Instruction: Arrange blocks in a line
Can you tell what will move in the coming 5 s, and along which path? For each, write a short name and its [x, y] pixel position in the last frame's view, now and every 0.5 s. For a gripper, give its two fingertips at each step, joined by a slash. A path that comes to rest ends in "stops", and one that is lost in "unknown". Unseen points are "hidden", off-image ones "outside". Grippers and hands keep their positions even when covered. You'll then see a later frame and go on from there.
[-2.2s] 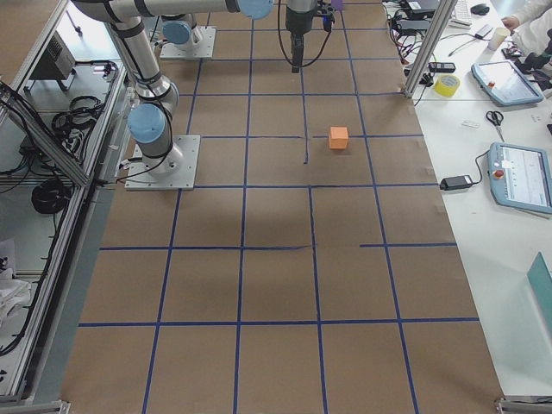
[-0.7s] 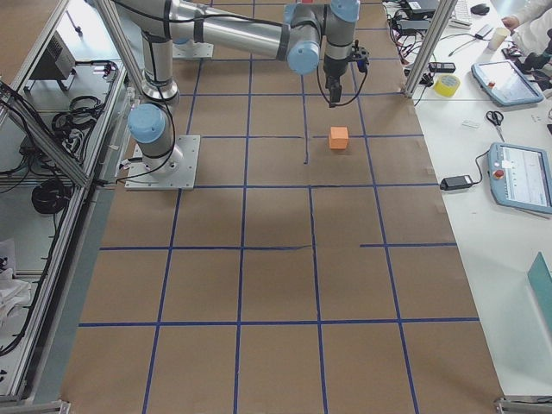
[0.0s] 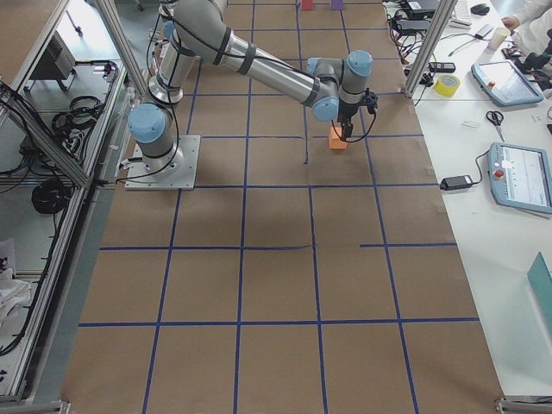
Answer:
orange block: [338, 138] [338, 136] [339, 135] [335, 120] [331, 102] [326, 83] stops
robot's right gripper: [340, 121]/[343, 138] [338, 130]/[340, 147] [340, 130]/[341, 140] [338, 96]/[340, 106] [328, 74]/[330, 83] [326, 75]/[327, 83] [328, 76]/[330, 85] [331, 80]/[332, 88] [329, 80]/[330, 88] [332, 70]/[335, 84] [344, 58]/[346, 74]

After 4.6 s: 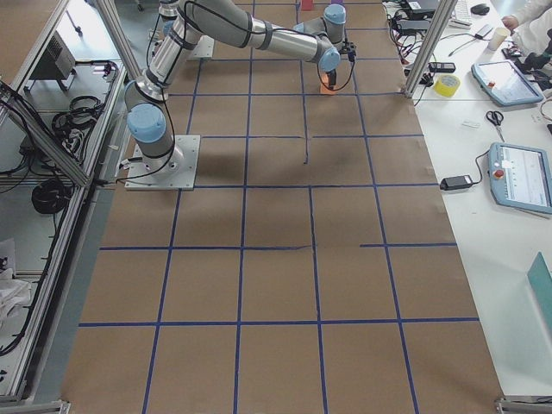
robot's left gripper: outside outside/[315, 1] [330, 25]/[333, 35] [335, 53]/[340, 64] [331, 70]/[335, 81] [327, 79]/[330, 91] [331, 76]/[332, 83] [340, 38]/[342, 45] [335, 2]/[337, 9] outside outside
robot's right gripper: [334, 68]/[336, 82] [344, 58]/[346, 74] [324, 49]/[326, 67] [308, 51]/[309, 69] stops

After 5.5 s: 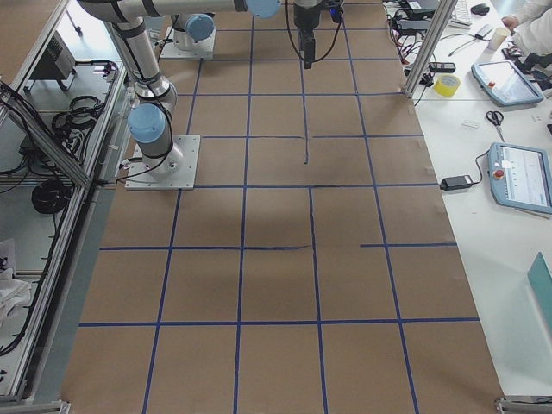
robot's left gripper: outside outside/[325, 4] [323, 3]/[324, 7] [323, 5]/[324, 10] [325, 1]/[326, 9] outside outside outside outside outside outside

